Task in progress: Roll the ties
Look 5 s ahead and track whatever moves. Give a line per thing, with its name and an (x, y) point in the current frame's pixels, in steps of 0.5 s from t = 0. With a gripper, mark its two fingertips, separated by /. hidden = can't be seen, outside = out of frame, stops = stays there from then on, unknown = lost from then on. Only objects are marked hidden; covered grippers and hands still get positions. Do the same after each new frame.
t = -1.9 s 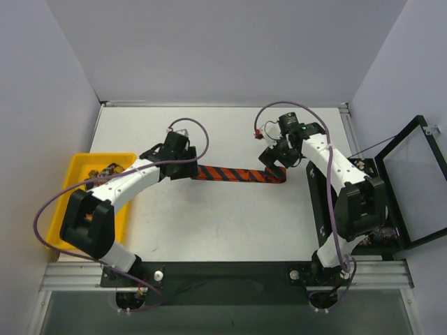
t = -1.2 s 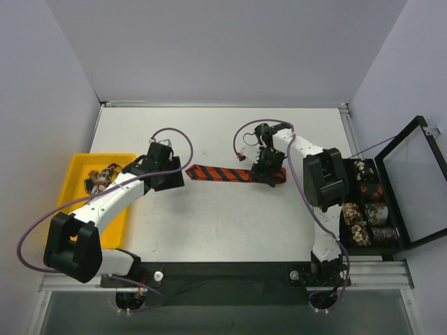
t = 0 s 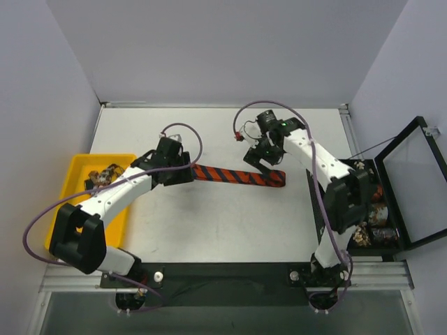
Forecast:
orange and navy striped tie: (239, 176) (239, 176) (239, 176) (240, 177) (240, 177) (239, 176) (241, 176) (244, 175) (249, 179) stops
left gripper: (192, 180)/(190, 167) (246, 171)/(245, 157) (257, 176)/(256, 163) (267, 181)/(267, 169) (267, 181)/(268, 170) (265, 180)/(266, 169) (254, 179)/(253, 168) (201, 176)/(199, 163) (180, 186)/(178, 173) (177, 189)/(174, 176) (177, 188)/(174, 175)
right gripper: (247, 160)/(267, 172) (285, 176)/(287, 149) (283, 175)/(288, 163) (281, 174)/(290, 177) (279, 174)/(289, 181) (277, 174)/(286, 181) (281, 172)/(288, 177) (277, 168)/(286, 167) (266, 169)/(275, 170) (257, 176)/(266, 174) (248, 182)/(259, 177)

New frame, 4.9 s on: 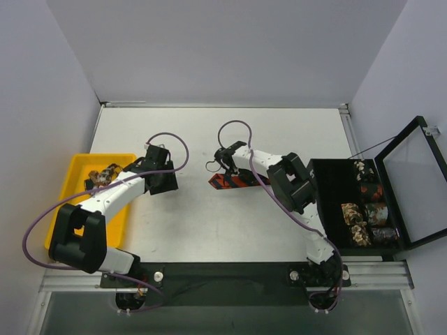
left gripper: (177, 188)/(174, 175) (177, 188)/(174, 175) (177, 188)/(174, 174) (178, 187)/(175, 174) (183, 188)/(179, 174) (189, 187)/(188, 174) (217, 187)/(217, 174) (204, 188)/(205, 174) (195, 191)/(195, 177) (192, 191)/(192, 177) (190, 190)/(190, 176)
right gripper: (248, 181)/(259, 177) (250, 182)/(261, 178) (247, 174)/(262, 167) (266, 162)/(285, 158) (281, 168)/(296, 161) (269, 153)/(284, 168) (270, 149)/(285, 167) (260, 167)/(279, 181) (258, 176)/(278, 185) (257, 179)/(278, 186) (256, 182)/(277, 188)

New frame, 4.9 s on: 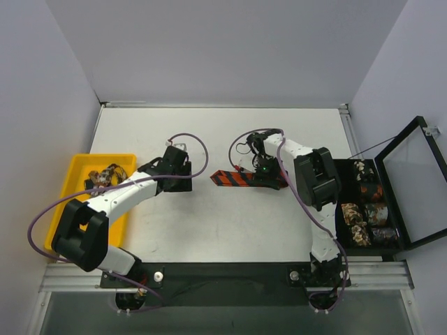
orange and navy striped tie: (250, 179) (242, 180) (239, 180) (239, 180) (239, 180) (239, 181) (238, 179) (236, 179) (237, 178) (244, 178) (250, 178)
left gripper: (191, 190)/(191, 176) (183, 192)/(182, 178) (187, 186)/(185, 160) (223, 175)/(221, 147) (247, 177)/(248, 155) (267, 180)/(270, 163) (261, 178)/(263, 165) (255, 178)/(256, 165) (242, 179)/(242, 166) (215, 182)/(213, 168) (188, 186)/(186, 170)
right gripper: (257, 182)/(278, 188) (250, 184)/(271, 189) (234, 169)/(255, 177) (275, 170)/(291, 164) (277, 170)/(294, 173) (278, 172)/(294, 182) (272, 173)/(286, 183) (266, 171)/(279, 181) (263, 169)/(274, 177) (266, 167)/(276, 169) (269, 165)/(278, 162)

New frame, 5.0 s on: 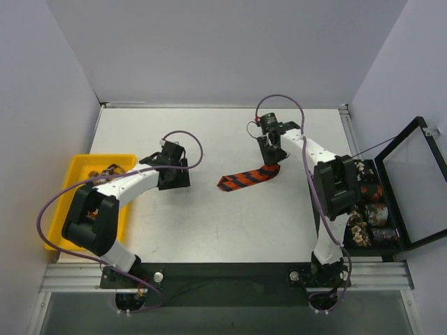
orange and navy striped tie: (250, 177) (254, 182) (254, 189) (253, 194) (253, 199) (253, 203) (253, 204) (253, 204) (253, 203) (251, 200) (249, 199)
left gripper: (189, 186)/(186, 170) (181, 187)/(179, 172) (177, 185)/(175, 171) (175, 184)/(173, 169) (175, 184)/(172, 169) (186, 194)/(182, 176) (215, 210)/(212, 195) (239, 214)/(239, 203) (243, 212)/(244, 201) (236, 209)/(239, 198) (231, 208)/(234, 197)
right gripper: (269, 165)/(278, 162) (263, 171)/(271, 169) (251, 182)/(260, 180) (248, 188)/(258, 185) (248, 193)/(258, 190) (247, 198)/(258, 194) (250, 199)/(264, 196) (255, 198)/(269, 196) (256, 196)/(271, 196) (254, 195)/(269, 195) (251, 195)/(266, 195)

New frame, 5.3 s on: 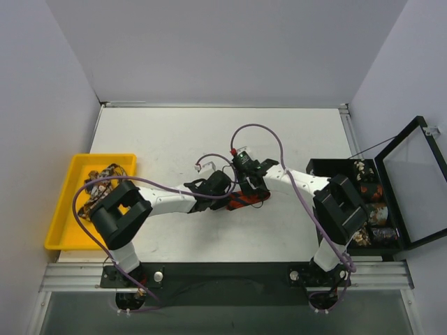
left gripper: (228, 207)/(231, 196) (229, 209)/(233, 198) (228, 210)/(233, 199) (229, 210)/(233, 199) (229, 210)/(233, 199) (241, 203)/(250, 188) (256, 195)/(270, 175) (262, 199)/(279, 182) (265, 201)/(284, 186) (264, 200)/(282, 186) (261, 203)/(283, 188)
right gripper: (249, 195)/(265, 195) (250, 195)/(264, 193) (251, 196)/(262, 193) (247, 194)/(261, 191) (241, 188)/(260, 186) (260, 186)/(278, 186) (284, 186)/(299, 188) (292, 189)/(307, 193) (297, 192)/(312, 197) stops

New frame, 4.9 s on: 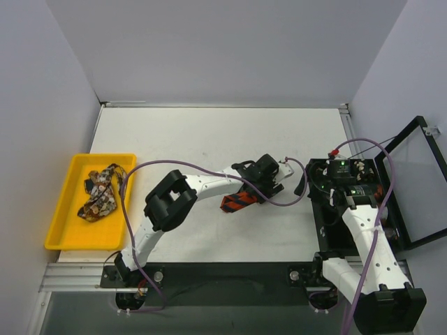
left gripper: (262, 202)/(282, 187) (255, 194)/(266, 173) (249, 183)/(246, 157) (252, 194)/(252, 178) (248, 195)/(249, 183) (247, 197)/(247, 186) (247, 198)/(245, 186) (229, 195)/(225, 181) (198, 197)/(190, 180) (182, 205)/(174, 189) (173, 210)/(165, 194)
right gripper: (297, 193)/(312, 198) (289, 183)/(306, 191) (280, 172)/(298, 184) (271, 177)/(286, 189) (260, 181)/(275, 192) (259, 182)/(272, 191) (257, 183)/(268, 191) (255, 185)/(266, 191) (249, 190)/(259, 192) (236, 196)/(246, 193) (230, 199)/(238, 194)

